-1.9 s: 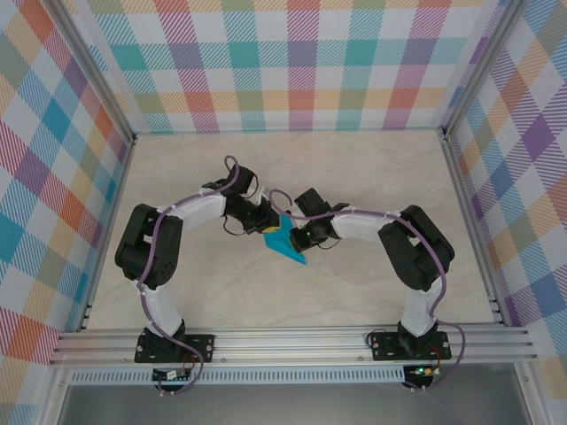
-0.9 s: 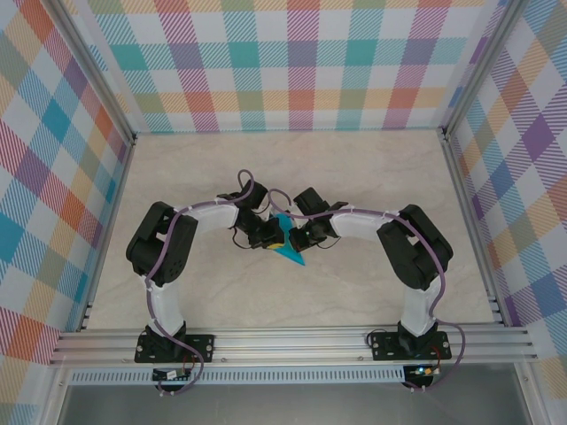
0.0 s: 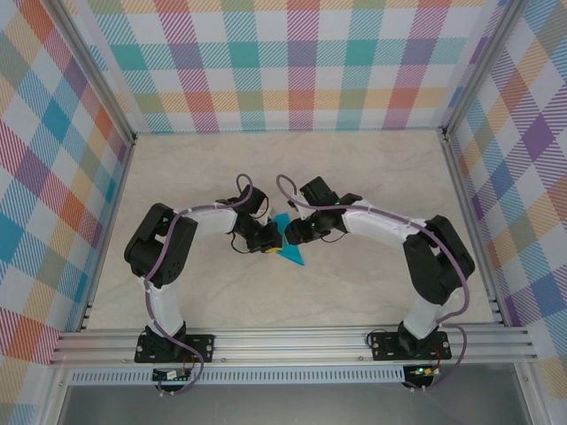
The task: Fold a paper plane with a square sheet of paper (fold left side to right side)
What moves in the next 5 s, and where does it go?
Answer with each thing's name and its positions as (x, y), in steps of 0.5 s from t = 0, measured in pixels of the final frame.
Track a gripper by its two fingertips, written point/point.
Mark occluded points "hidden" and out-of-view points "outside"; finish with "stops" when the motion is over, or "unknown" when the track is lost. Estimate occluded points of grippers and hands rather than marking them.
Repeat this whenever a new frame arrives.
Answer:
robot's left gripper: (280, 249)/(281, 249) (280, 249)/(281, 249) (280, 249)/(281, 249) (280, 249)/(281, 249) (281, 249)/(281, 249) (280, 249)/(281, 249) (281, 249)/(281, 249) (280, 249)/(281, 249) (280, 249)/(281, 249) (284, 243)/(285, 242) (295, 256)/(295, 256)
robot's right gripper: (289, 239)/(299, 235) (290, 257)/(293, 257) (292, 260)/(294, 260) (294, 264)/(297, 264) (295, 264)/(299, 264) (300, 263)/(302, 264) (307, 266)/(310, 267) (296, 260)/(298, 260) (300, 264)/(302, 264) stops

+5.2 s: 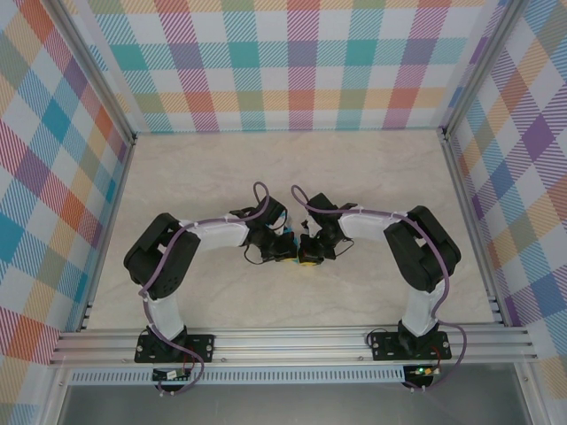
robot's left gripper: (295, 258)/(295, 258) (292, 258)/(292, 258) (279, 250)/(279, 250) (267, 245)/(267, 245) (259, 243)/(260, 243) (253, 232)/(255, 231) (281, 250)/(283, 249) (278, 251)/(280, 251) (274, 251)/(275, 251) (268, 251)/(269, 251) (255, 248)/(258, 247)

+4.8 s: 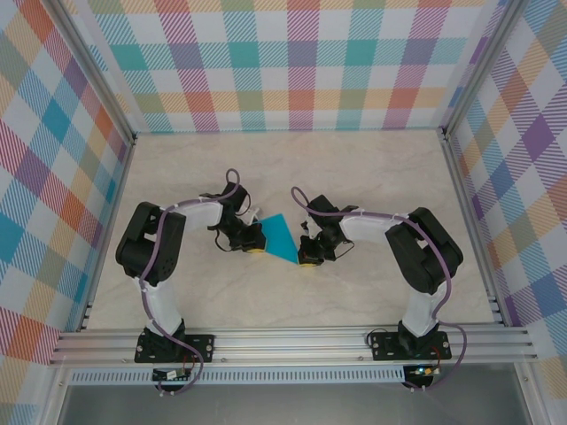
robot's left gripper: (262, 250)/(263, 250) (250, 241)/(258, 237) (253, 243)/(264, 236) (256, 247)/(267, 238) (259, 244)/(270, 236) (254, 244)/(266, 236) (254, 244)/(266, 236) (261, 246)/(272, 240) (268, 241)/(273, 238) (270, 237)/(275, 234) (272, 230)/(278, 226)
robot's right gripper: (302, 265)/(302, 265) (302, 262)/(309, 262) (291, 251)/(311, 246) (296, 245)/(307, 242) (299, 244)/(313, 240) (286, 245)/(296, 242) (290, 242)/(291, 241) (293, 241)/(293, 241) (292, 240)/(304, 235) (292, 261)/(307, 250) (283, 261)/(295, 249)

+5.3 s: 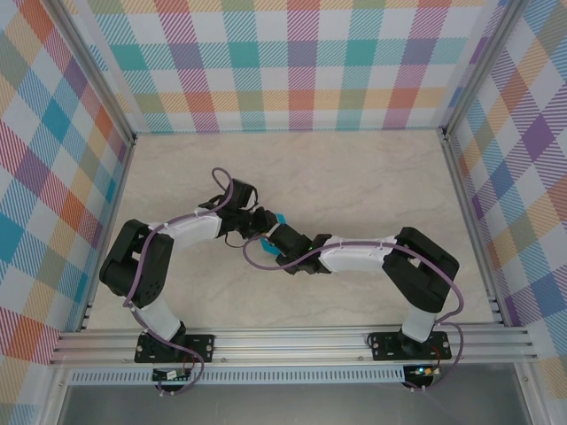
robot's left gripper: (272, 230)/(278, 227) (267, 224)/(278, 218) (237, 214)/(250, 203) (235, 254)/(248, 243) (253, 252)/(265, 243) (267, 246)/(280, 237) stops
robot's right gripper: (285, 259)/(294, 249) (288, 257)/(293, 251) (289, 258)/(294, 253) (293, 260)/(297, 257) (295, 259)/(298, 257) (294, 262)/(297, 260) (293, 261)/(296, 260) (291, 260)/(294, 259) (290, 260)/(296, 257) stops

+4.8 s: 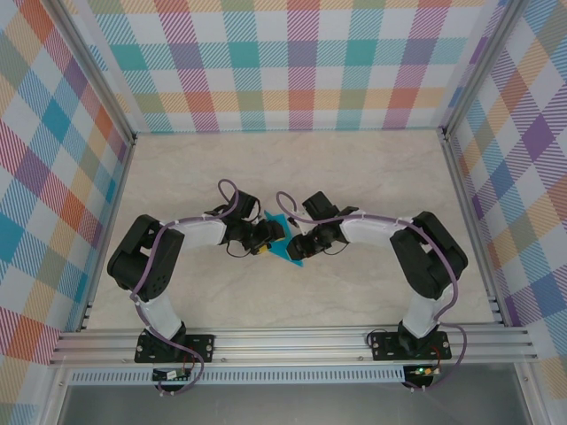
robot's left gripper: (271, 246)/(284, 238) (268, 247)/(281, 239) (271, 244)/(281, 238) (270, 240)/(280, 234) (265, 240)/(275, 234) (260, 241)/(270, 235) (257, 242)/(267, 237) (258, 242)/(268, 237) (263, 246)/(273, 241) stops
robot's right gripper: (290, 255)/(298, 251) (289, 253)/(293, 251) (288, 255)/(290, 254) (290, 254)/(292, 254) (286, 262)/(290, 261) (281, 251)/(290, 248) (281, 250)/(289, 248) (278, 253)/(282, 251) stops

